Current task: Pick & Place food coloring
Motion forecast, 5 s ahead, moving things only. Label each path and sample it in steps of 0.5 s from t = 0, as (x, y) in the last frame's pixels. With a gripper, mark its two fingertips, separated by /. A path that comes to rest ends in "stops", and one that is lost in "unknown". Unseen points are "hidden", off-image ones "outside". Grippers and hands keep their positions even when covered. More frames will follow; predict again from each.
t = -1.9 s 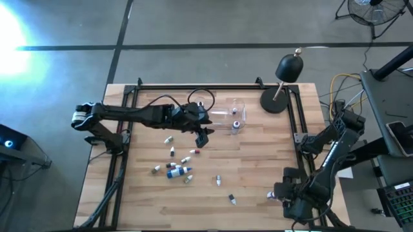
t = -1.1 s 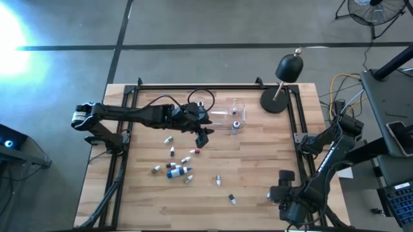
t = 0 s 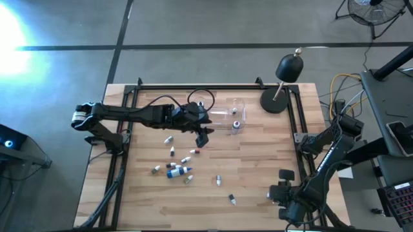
large pink food coloring bottle: (279, 195) (276, 166) (251, 128) hidden hidden hidden (235, 116) stops
robot's left gripper: (211, 121)/(214, 128) (211, 121)/(214, 127) (209, 131)/(212, 137) (205, 132)/(209, 138) (202, 131)/(206, 137) (200, 131)/(204, 137) (191, 147)/(193, 154) (189, 163)/(190, 169) (189, 168)/(191, 174) (184, 172)/(185, 178) (182, 173)/(182, 176)
robot's right gripper: (276, 197)/(276, 192) (275, 168)/(278, 164) (252, 129)/(255, 126) (239, 110)/(242, 106) (234, 113)/(237, 110) (235, 116)/(239, 111) (238, 116)/(243, 106) (248, 127)/(255, 118) (250, 134)/(257, 126) stops

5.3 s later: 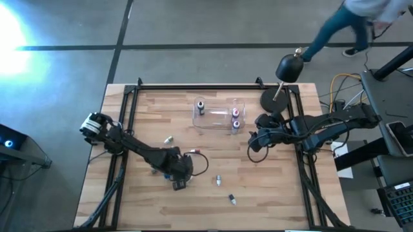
large blue food coloring bottle: (176, 177) (195, 128) (200, 113) (199, 117) (200, 123) (201, 128) (202, 132) (204, 135) (210, 130) stops
clear plastic organizer: (219, 116) (219, 116) (219, 116) (219, 116) (219, 118) (219, 119) (220, 121) (220, 123) stops
large black food coloring bottle: (201, 108) (201, 108) (201, 108) (201, 108) (200, 110) (199, 114) (200, 117) (200, 120) (199, 122) hidden (197, 122)
robot's left gripper: (186, 170)/(186, 172) (194, 119)/(196, 120) (197, 108)/(198, 109) (198, 112)/(199, 113) (199, 117)/(201, 118) (201, 122)/(203, 124) (201, 128)/(203, 130) (202, 131)/(204, 134) (202, 132)/(204, 136) (206, 121)/(209, 124) (216, 125)/(219, 127)
robot's right gripper: (250, 132)/(257, 124) (256, 119)/(264, 114) (256, 120)/(264, 115) (255, 122)/(262, 117) (255, 122)/(263, 117) (256, 122)/(264, 117) (257, 121)/(265, 115) (258, 121)/(265, 115) (258, 121)/(266, 116) (258, 121)/(266, 117) (262, 121)/(270, 118)

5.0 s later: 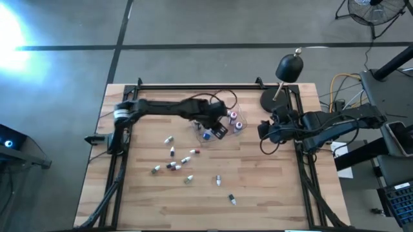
large blue food coloring bottle: (209, 130) (209, 130) (208, 130) (207, 128) (208, 125) (208, 123) hidden (238, 132) (234, 143) (223, 154) (216, 153)
robot's left gripper: (216, 125)/(219, 127) (211, 121)/(214, 123) (211, 123)/(215, 125) (211, 123)/(214, 125) (212, 123)/(214, 125) (214, 115)/(216, 116) (224, 101)/(226, 103) (239, 124)/(241, 126) (235, 138)/(236, 140) (222, 148)/(224, 150) (214, 148)/(216, 150)
robot's right gripper: (262, 121)/(270, 118) (263, 121)/(272, 118) (264, 122)/(272, 118) (265, 122)/(273, 118) (265, 122)/(274, 118) (265, 122)/(274, 118) (266, 120)/(275, 116) (271, 117)/(279, 113) (266, 129)/(273, 124) (259, 136)/(266, 131) (256, 139)/(263, 133)

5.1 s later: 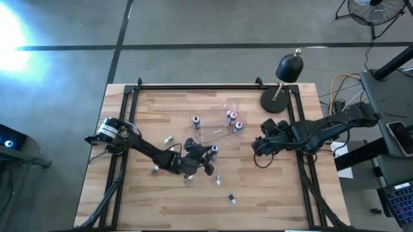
large blue food coloring bottle: (214, 153) (214, 157) (214, 159) (214, 159) (214, 159) (214, 158) (214, 157) hidden hidden (214, 136) hidden
robot's left gripper: (214, 148)/(215, 150) (212, 154)/(215, 158) (211, 160)/(214, 165) (206, 164)/(209, 169) (194, 164)/(197, 168) (186, 159)/(189, 163) (188, 155)/(190, 159) stops
robot's right gripper: (256, 139)/(263, 133) (256, 139)/(263, 133) (239, 154)/(244, 148) (223, 160)/(228, 152) (217, 168)/(221, 159) (213, 161)/(219, 154) (212, 160)/(219, 154) (212, 160)/(218, 153) (213, 157)/(217, 153) (211, 152)/(214, 149) (215, 116)/(219, 113)

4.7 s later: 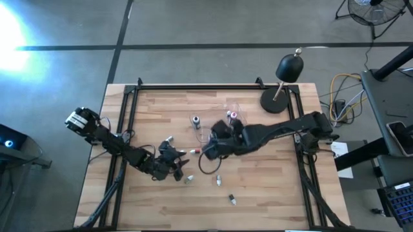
large blue food coloring bottle: (214, 136) hidden hidden hidden (223, 115) stops
small green food coloring bottle: (168, 140) hidden hidden hidden hidden (168, 140) hidden hidden hidden (185, 131) (199, 131)
robot's left gripper: (187, 155)/(190, 160) (185, 148)/(187, 153) (178, 132)/(181, 136) (176, 124)/(179, 127) (175, 126)/(178, 130) (166, 134)/(170, 136) (169, 134)/(172, 138) (168, 138)/(171, 141) (172, 138)/(173, 139) (182, 134)/(182, 135) (202, 123)/(205, 127)
robot's right gripper: (212, 136)/(216, 133) (218, 113)/(222, 111) (218, 110)/(222, 109) (220, 111)/(225, 109) (216, 110)/(223, 104) (209, 112)/(216, 104) (213, 124)/(220, 115) (213, 133)/(221, 124) (215, 133)/(223, 126) (221, 123)/(230, 117) (223, 123)/(232, 117)

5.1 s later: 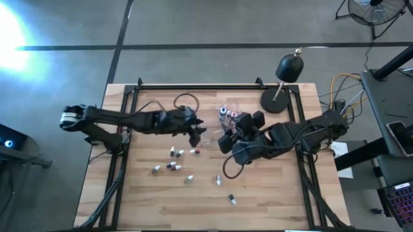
robot's left gripper: (203, 120)/(206, 126) (190, 126)/(193, 134) (180, 135)/(183, 142) (178, 137)/(181, 144) (177, 138)/(179, 145) (177, 138)/(180, 146) (176, 141)/(179, 148) (176, 144)/(179, 151) (176, 142)/(179, 149) stops
robot's right gripper: (223, 124)/(232, 118) (234, 164)/(240, 157) (232, 196)/(239, 190) (229, 204)/(237, 199) (227, 198)/(234, 193) (235, 187)/(241, 181) (237, 184)/(239, 175) (242, 187)/(243, 179) (240, 186)/(240, 178) (239, 186)/(239, 179) (236, 181)/(237, 178)

